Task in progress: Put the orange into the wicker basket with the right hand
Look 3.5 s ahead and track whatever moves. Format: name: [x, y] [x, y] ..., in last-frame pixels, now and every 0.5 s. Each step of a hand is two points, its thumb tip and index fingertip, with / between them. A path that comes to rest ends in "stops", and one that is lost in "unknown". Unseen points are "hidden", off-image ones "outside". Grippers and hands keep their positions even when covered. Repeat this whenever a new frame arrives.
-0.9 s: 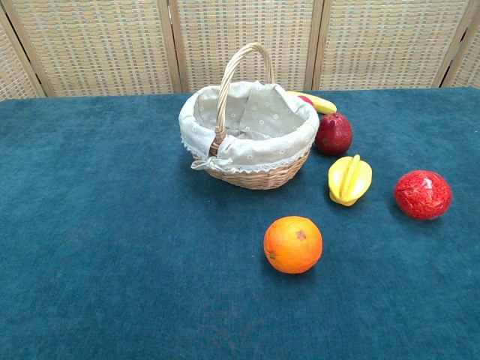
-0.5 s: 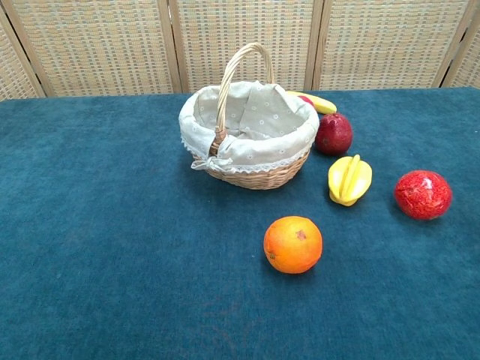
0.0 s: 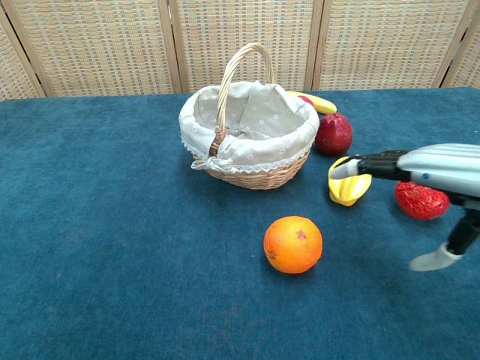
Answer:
orange: [293, 245] [293, 245] [294, 219] [287, 109] [274, 88] [242, 117] [219, 136] [215, 139]
wicker basket with cloth lining: [249, 132] [249, 132] [249, 132] [249, 132] [248, 132] [242, 133] stops
right robot hand: [413, 265]/[332, 175] [315, 284]/[242, 205] [296, 254]/[262, 216] [280, 144]/[253, 103] [265, 108]/[250, 73] [257, 116]/[235, 71] [295, 129]/[258, 68] [359, 141]/[305, 65]

